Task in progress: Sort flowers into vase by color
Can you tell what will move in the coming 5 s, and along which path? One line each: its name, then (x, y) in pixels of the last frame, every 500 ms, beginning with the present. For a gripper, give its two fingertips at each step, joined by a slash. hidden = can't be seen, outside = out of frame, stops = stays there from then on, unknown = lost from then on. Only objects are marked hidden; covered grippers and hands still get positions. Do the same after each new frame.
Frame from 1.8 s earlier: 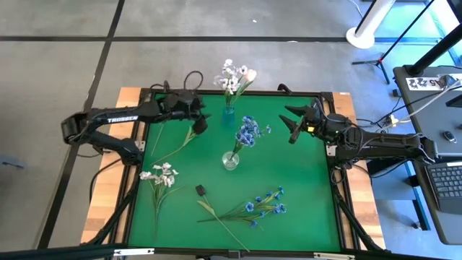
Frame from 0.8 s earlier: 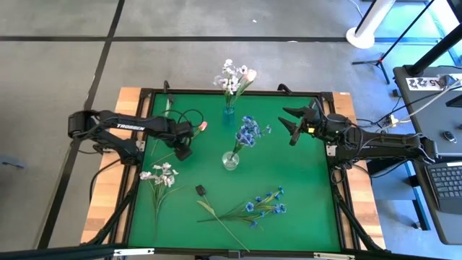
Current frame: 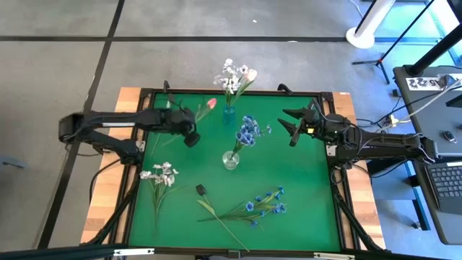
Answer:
pink tulip: (194, 121) (197, 101) (202, 99) (218, 93) (227, 91) (229, 91) (227, 93) (224, 96) (221, 96) (217, 96) (215, 96)
robot's left gripper: (192, 127)/(192, 127) (199, 112)/(199, 112) (206, 112)/(206, 112) (223, 97)/(223, 97) (229, 94)/(229, 94) (231, 97)/(231, 97) (230, 99)/(230, 99) (228, 100)/(230, 103) (220, 102)/(224, 109) (218, 103)/(222, 111) (206, 112)/(211, 120)

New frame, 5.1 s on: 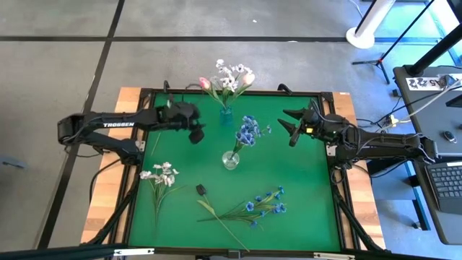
black tulip: (217, 215) (217, 215) (217, 215) (217, 215) (217, 215) (217, 215) (217, 215) (217, 214) (218, 208) (220, 197) (232, 183)
robot's left gripper: (200, 118)/(205, 126) (201, 169)/(200, 179) (199, 175)/(201, 184) (199, 172)/(202, 181) (198, 172)/(201, 181) (198, 171)/(201, 180) (198, 171)/(200, 180) (198, 167)/(201, 176) (198, 166)/(201, 175) (189, 155)/(192, 166) (184, 154)/(186, 166)
robot's right gripper: (279, 119)/(283, 111) (279, 119)/(283, 111) (273, 147)/(272, 136) (244, 199)/(244, 187) (222, 222)/(223, 210) (219, 217)/(221, 207) (213, 214)/(216, 204) (213, 213)/(215, 203) (214, 210)/(215, 209) (218, 198)/(218, 198) (234, 181)/(234, 181)

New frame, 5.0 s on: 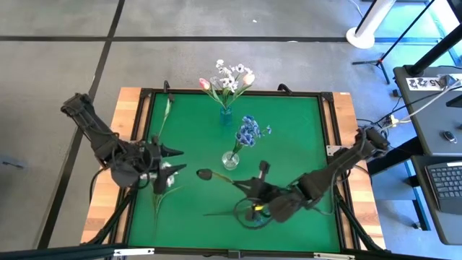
black tulip: (232, 183) (232, 184) (232, 186) (230, 185) (231, 185) (230, 184) (225, 178) (216, 163) (212, 146) (214, 146) (221, 149)
robot's left gripper: (184, 154)/(186, 166) (208, 184)/(207, 197) (225, 172)/(224, 185) (227, 181)/(225, 193) (227, 179)/(224, 192) (229, 180)/(228, 187) (226, 175)/(226, 175) (211, 158)/(211, 158) (211, 142)/(211, 143) (214, 140)/(214, 140) (223, 145)/(224, 148)
robot's right gripper: (234, 181)/(234, 181) (229, 187)/(229, 186) (230, 187)/(230, 186) (230, 186)/(230, 186) (230, 186)/(230, 186) (230, 186)/(230, 186) (231, 186)/(231, 181) (247, 185)/(247, 169) (262, 184)/(263, 170) stops

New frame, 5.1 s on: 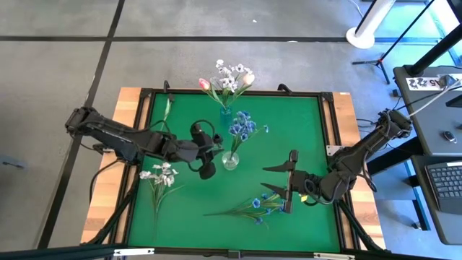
black tulip: (222, 149) (216, 153) (212, 154) stops
black tulip: (164, 121) (164, 121) (164, 121) (164, 121) (164, 121) (164, 121) (163, 118) (156, 106) (150, 94) (146, 92) (186, 114)
robot's left gripper: (222, 146)/(223, 150) (212, 151)/(214, 161) (183, 144)/(187, 152) (162, 120)/(170, 125) (163, 104)/(171, 108) (162, 115)/(168, 119) (166, 118)/(172, 120) (168, 115)/(169, 115) (169, 92)/(169, 92) (149, 101)/(149, 101) (193, 124)/(193, 124)

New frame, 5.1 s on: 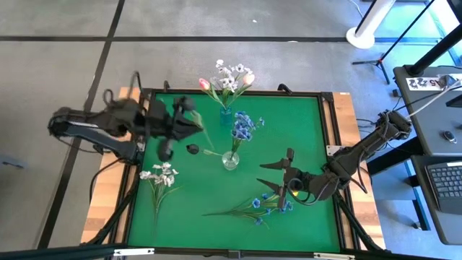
black tulip: (196, 118) (230, 146) (232, 145) (230, 145) (229, 153) (223, 163) stops
white flower bunch: (160, 189) (160, 189) (160, 189) (160, 189) (160, 189) (160, 189) (160, 189) (160, 189) (160, 188) (162, 186) (170, 163)
robot's left gripper: (202, 128)/(202, 128) (229, 147)/(229, 147) (235, 144)/(235, 144) (231, 143)/(231, 143) (230, 148)/(234, 155) (221, 160)/(226, 173) (181, 178)/(186, 189) (155, 201)/(163, 209) (152, 209)/(160, 214) (157, 201)/(160, 203) (157, 177)/(157, 177)

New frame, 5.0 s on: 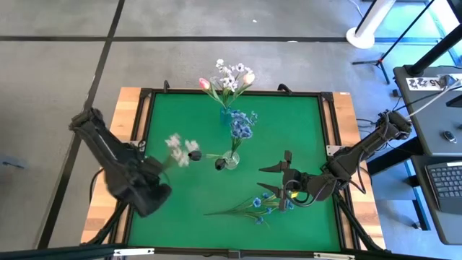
white flower bunch: (170, 163) (178, 129) (200, 157) (222, 185) (231, 119) (232, 78) (214, 78) (213, 81) (225, 84) (230, 86) (232, 88)
robot's left gripper: (157, 177)/(157, 177) (175, 147)/(175, 147) (180, 141)/(180, 141) (216, 196)/(216, 196) (234, 126)/(234, 126) (228, 87)/(228, 87) (208, 85)/(208, 85) (216, 91)/(216, 91) (225, 94)/(225, 94) (228, 97)/(228, 97) (229, 98)/(229, 98)
robot's right gripper: (258, 183)/(260, 170) (258, 183)/(260, 170) (258, 183)/(260, 170) (258, 183)/(260, 170) (258, 185)/(259, 173) (262, 160)/(267, 151) (262, 149)/(267, 141) (255, 138)/(259, 130) (255, 134)/(258, 126) stops

